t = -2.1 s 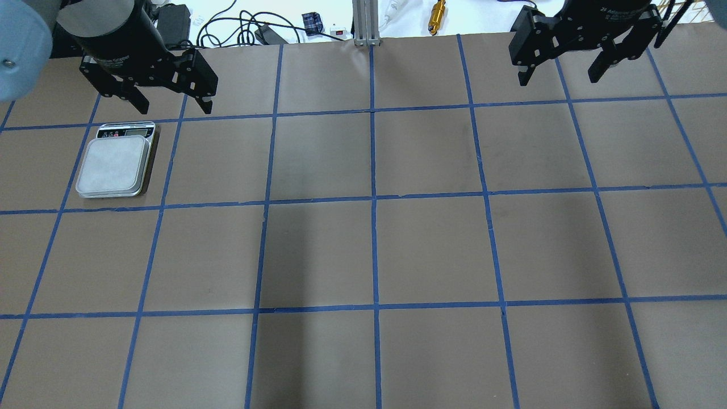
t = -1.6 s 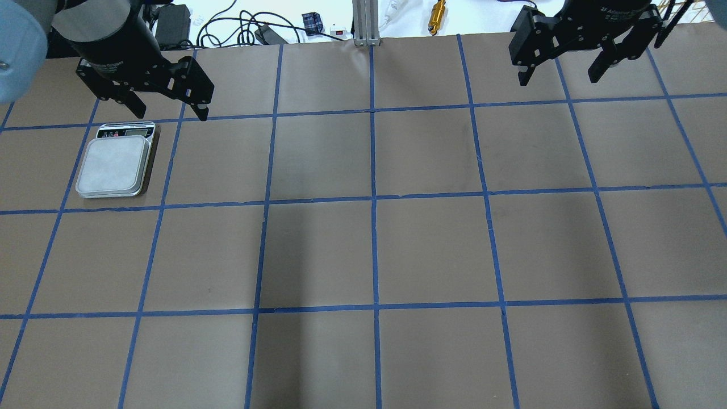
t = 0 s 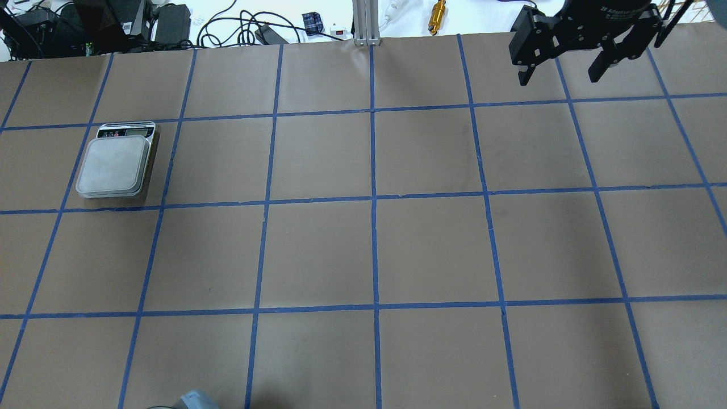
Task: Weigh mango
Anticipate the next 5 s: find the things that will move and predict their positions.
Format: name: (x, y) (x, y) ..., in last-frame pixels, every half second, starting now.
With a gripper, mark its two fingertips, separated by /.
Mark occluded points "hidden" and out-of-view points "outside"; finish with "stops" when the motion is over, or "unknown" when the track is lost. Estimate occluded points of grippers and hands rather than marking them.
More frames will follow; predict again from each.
robot's left gripper: outside outside outside outside outside outside outside outside outside outside (1, 174)/outside

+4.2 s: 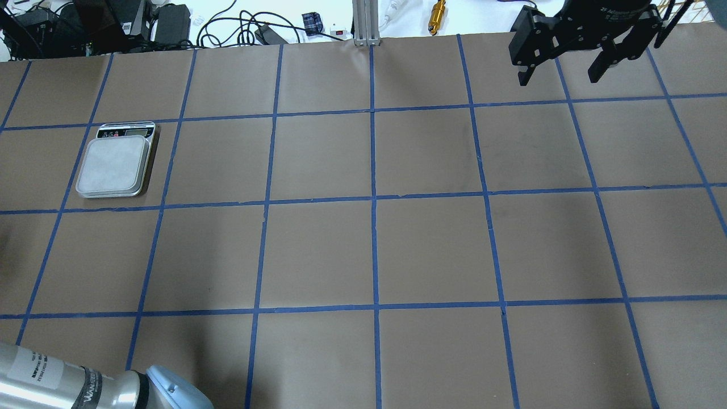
red-yellow mango: hidden hidden hidden (77, 150) (88, 153) (96, 156) stops
robot's left gripper: outside outside (32, 159)/(24, 184) (86, 148)/(81, 171) (101, 150)/(97, 172) (108, 153)/(104, 175) (111, 153)/(107, 175) (110, 146)/(106, 178) (96, 134)/(92, 167) (67, 121)/(65, 157) (31, 122)/(38, 159)

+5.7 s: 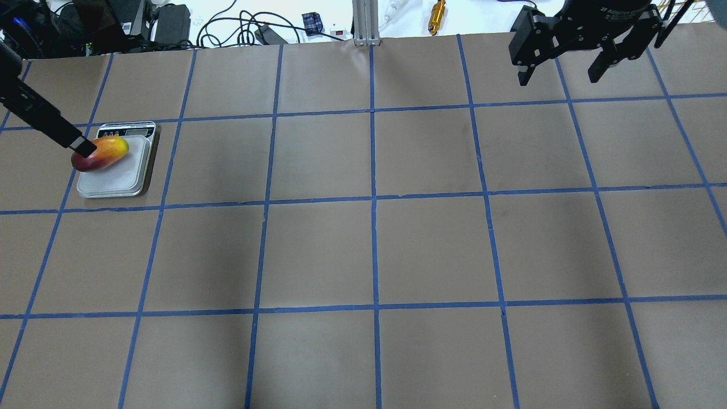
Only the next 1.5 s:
robot's left gripper: (60, 126)/(92, 152) (124, 122)/(169, 138) (156, 129)/(213, 129) (159, 122)/(218, 120)

